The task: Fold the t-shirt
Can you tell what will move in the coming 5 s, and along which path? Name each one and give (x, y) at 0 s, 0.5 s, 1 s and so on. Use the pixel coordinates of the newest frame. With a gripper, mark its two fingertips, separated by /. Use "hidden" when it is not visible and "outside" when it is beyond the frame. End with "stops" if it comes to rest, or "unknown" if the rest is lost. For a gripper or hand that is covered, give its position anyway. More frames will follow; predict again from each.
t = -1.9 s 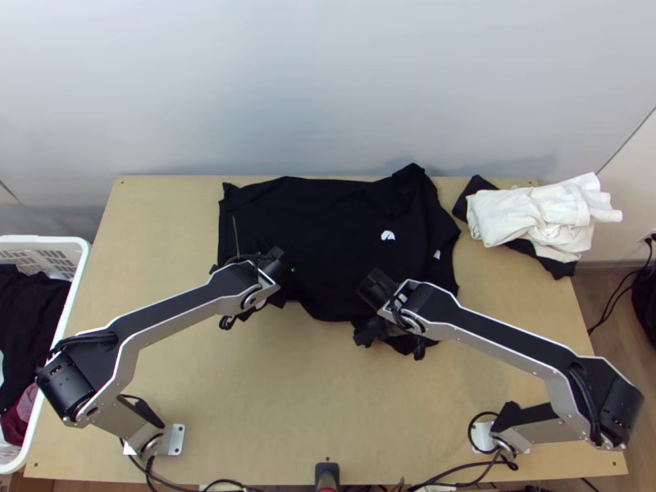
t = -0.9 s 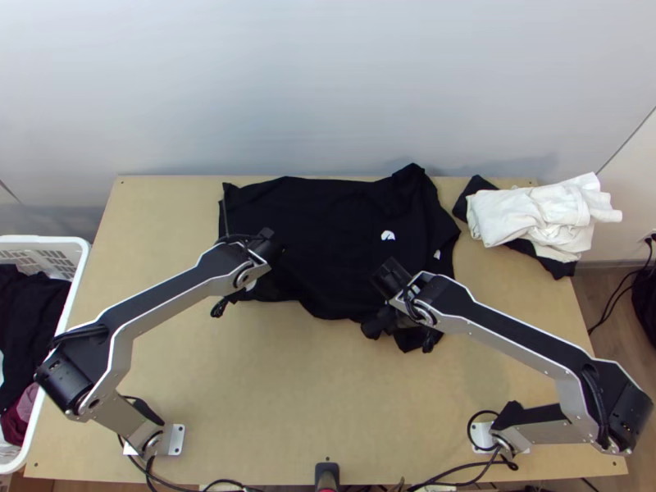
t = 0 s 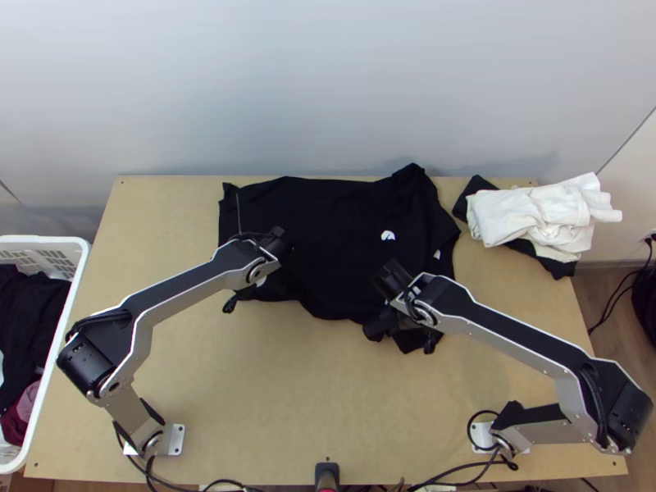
black t-shirt: (343, 249) (343, 249) (343, 249) (343, 249) (343, 249) (343, 249) (343, 247) (343, 243) (341, 239) stops
robot's left gripper: (231, 274)/(254, 282) (228, 268)/(244, 274) (226, 274)/(235, 278) (228, 271)/(248, 278) (226, 278)/(247, 284) (232, 280)/(239, 281) (227, 271)/(227, 271) (182, 258)/(182, 258) (170, 290)/(170, 290) (144, 258)/(144, 258) (156, 245)/(156, 245)
robot's right gripper: (393, 319)/(393, 319) (394, 321)/(394, 320) (395, 321)/(396, 320) (395, 320)/(396, 320) (396, 321)/(396, 321) (397, 321)/(397, 321) (404, 320)/(404, 320) (427, 312)/(427, 312) (433, 341)/(433, 341) (456, 292)/(456, 292) (469, 273)/(469, 273)

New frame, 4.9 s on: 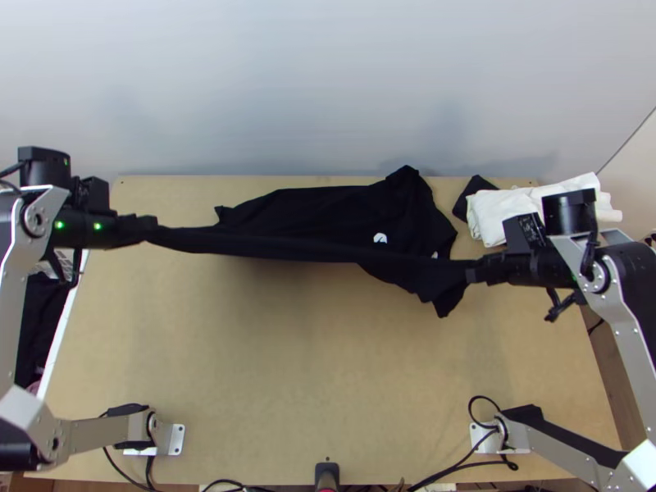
black t-shirt: (338, 234) (338, 261) (338, 287) (337, 305) (337, 311) (336, 313) (336, 313) (336, 313) (335, 311) (333, 310) (331, 306)
robot's left gripper: (150, 235)/(150, 235) (174, 302)/(174, 302) (179, 353)/(179, 353) (180, 383)/(180, 383) (168, 348)/(199, 359) (174, 263)/(206, 255) (190, 258)/(220, 252) (200, 265)/(223, 261) (215, 255)/(215, 255) (202, 221)/(202, 221) (196, 206)/(196, 206)
robot's right gripper: (471, 265)/(471, 265) (456, 315)/(456, 315) (448, 372)/(448, 372) (449, 404)/(449, 403) (440, 418)/(462, 384) (426, 310)/(463, 298) (428, 222)/(464, 231) (431, 208)/(465, 221) (419, 209)/(452, 221) (392, 188)/(423, 198) (370, 190)/(399, 196)

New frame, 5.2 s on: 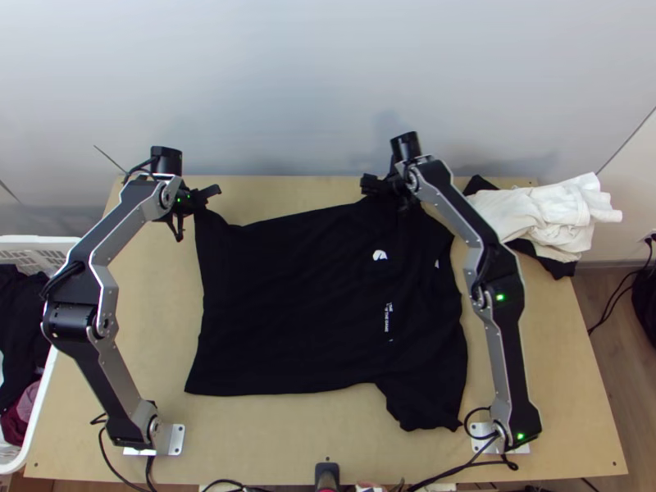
black t-shirt: (330, 304) (330, 304) (328, 294) (321, 267) (315, 251) (314, 253) (315, 267) (316, 276) stops
robot's left gripper: (197, 206)/(197, 206) (200, 209)/(200, 209) (194, 196)/(194, 196) (176, 182)/(176, 182) (167, 157)/(167, 157) (170, 163)/(170, 163) (169, 187)/(169, 187) (169, 222)/(169, 222) (181, 253)/(181, 253) (179, 273)/(185, 271) (167, 276)/(189, 269)
robot's right gripper: (365, 188)/(394, 193) (378, 183)/(383, 183) (404, 160)/(404, 160) (446, 132)/(447, 132) (438, 125)/(438, 125) (445, 143)/(446, 143) (448, 181)/(449, 181) (445, 229)/(446, 229) (440, 271)/(441, 271) (433, 279)/(448, 280) (435, 257)/(472, 263)

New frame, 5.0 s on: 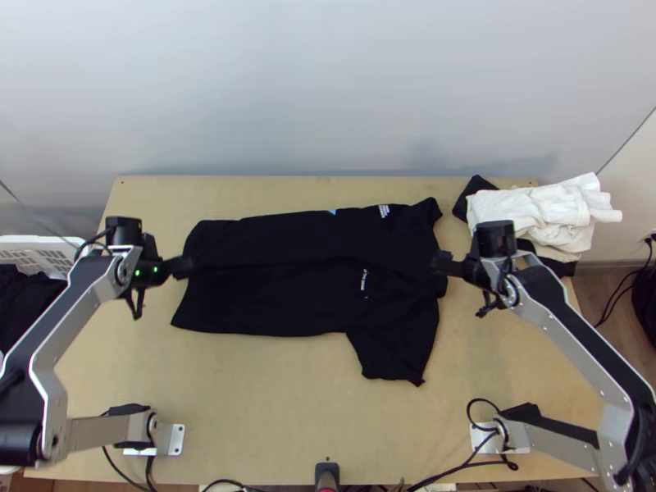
black t-shirt: (318, 281) (318, 281) (318, 281) (319, 281) (320, 280) (321, 278) (322, 273) (323, 268) (323, 262) (320, 250) (319, 240)
robot's left gripper: (167, 276)/(189, 269) (169, 321)/(193, 320) (168, 322)/(191, 321) (184, 317)/(185, 317) (181, 296)/(181, 296) (177, 281)/(177, 281) (177, 280)/(177, 280) (175, 276)/(175, 276) (171, 264)/(171, 264) (165, 242)/(165, 242) (169, 214)/(169, 214)
robot's right gripper: (435, 257)/(472, 263) (442, 265)/(480, 270) (436, 286)/(475, 289) (428, 308)/(465, 308) (410, 357)/(445, 346) (402, 393)/(432, 375) (399, 385)/(420, 372) (412, 354)/(412, 354) (419, 292)/(419, 292) (421, 238)/(421, 238) (417, 197)/(418, 197)

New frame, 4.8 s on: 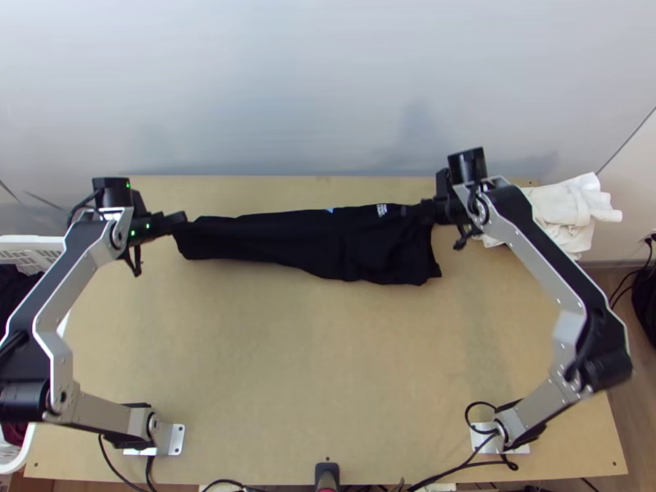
black t-shirt: (319, 242) (320, 236) (321, 233) (321, 233) (321, 233) (321, 233) (321, 233) (321, 232) (321, 230) (328, 227) (342, 227)
robot's left gripper: (164, 225)/(164, 225) (180, 210)/(180, 210) (187, 211)/(187, 211) (181, 226)/(204, 219) (175, 238)/(203, 230) (179, 241)/(206, 235) (192, 241)/(205, 238) (199, 236)/(199, 236) (197, 215)/(197, 214) (226, 179)/(227, 178) (274, 182)/(274, 182)
robot's right gripper: (419, 211)/(420, 211) (413, 189)/(413, 189) (412, 193)/(412, 193) (399, 195)/(429, 200) (390, 185)/(425, 190) (376, 207)/(412, 209) (369, 216)/(405, 216) (359, 223)/(395, 223) (344, 242)/(378, 240) (342, 258)/(374, 256) (358, 239)/(392, 240)

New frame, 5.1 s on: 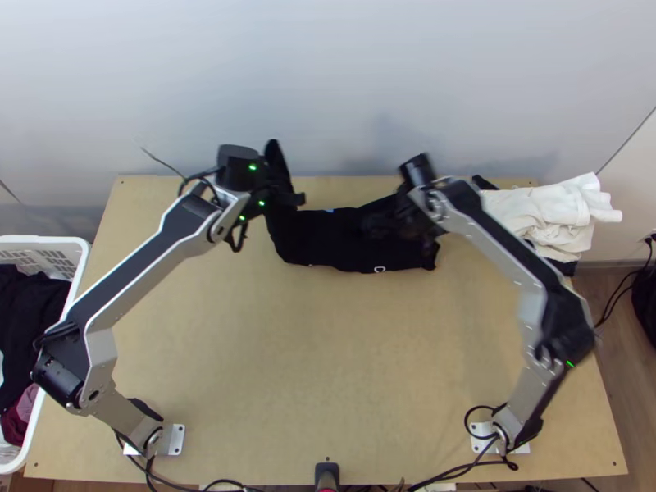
black t-shirt: (345, 228) (360, 228) (371, 231) (372, 234) (373, 235) (373, 235) (374, 235) stops
robot's left gripper: (283, 185)/(284, 185) (338, 200)/(338, 200) (383, 203)/(384, 203) (408, 218)/(409, 218) (397, 225)/(422, 232) (344, 194)/(379, 198) (287, 216)/(322, 217) (268, 228)/(302, 228) (263, 230)/(296, 230) (240, 227)/(274, 224) (210, 237)/(245, 232)
robot's right gripper: (366, 234)/(400, 236) (419, 230)/(453, 238) (436, 230)/(470, 243) (449, 234)/(481, 251) (448, 241)/(480, 258) (422, 222)/(455, 234) (364, 210)/(396, 215) (396, 233)/(427, 239) (411, 222)/(443, 228) (378, 240)/(413, 227) (362, 263)/(392, 241)

